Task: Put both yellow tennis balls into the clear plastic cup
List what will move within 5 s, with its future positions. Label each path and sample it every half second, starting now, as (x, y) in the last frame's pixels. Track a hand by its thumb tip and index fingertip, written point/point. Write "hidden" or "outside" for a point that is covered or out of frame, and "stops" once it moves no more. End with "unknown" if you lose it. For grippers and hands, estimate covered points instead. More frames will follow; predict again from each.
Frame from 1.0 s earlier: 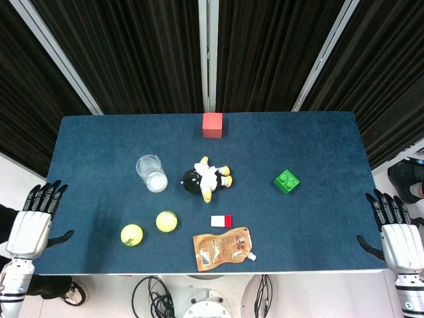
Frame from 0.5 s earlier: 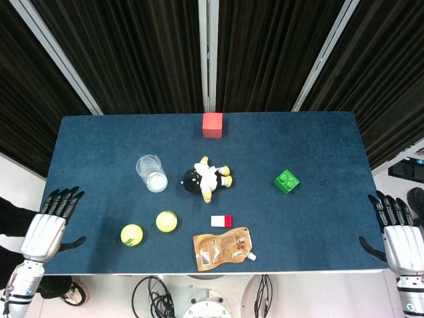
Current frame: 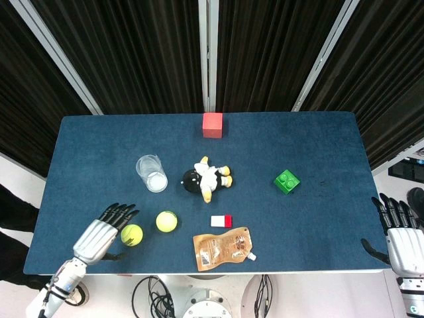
yellow tennis ball: (132, 235) (132, 235) (129, 238) (125, 234) (127, 198) (148, 165) (150, 162) (153, 175) (155, 179) stops
left robot hand: (125, 254)/(139, 211) (136, 252)/(150, 215) (136, 249)/(144, 229) (134, 245)/(139, 226) (140, 205)/(140, 189) (162, 173)/(160, 157) (164, 168)/(160, 153) (163, 170)/(166, 140) (157, 205)/(166, 177) (154, 233)/(169, 208) (160, 238)/(178, 210)
right robot hand: (362, 239)/(372, 197) (365, 239)/(376, 198) (367, 239)/(378, 198) (368, 237)/(381, 196) (364, 238)/(376, 197) (368, 239)/(380, 198) (370, 238)/(383, 198) (372, 238)/(385, 198) stops

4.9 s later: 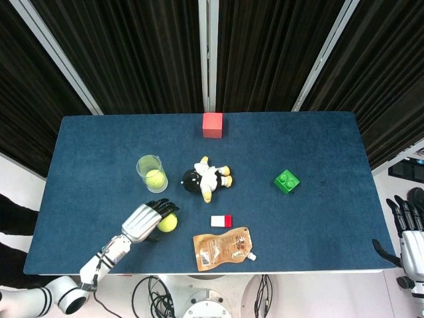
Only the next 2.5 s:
yellow tennis ball: (166, 221) (164, 223) (160, 205) (149, 168) (147, 167) (150, 172)
left robot hand: (159, 238)/(179, 209) (163, 235)/(174, 215) (164, 216)/(170, 195) (155, 179)/(157, 156) (151, 176)/(154, 151) (150, 174)/(156, 138)

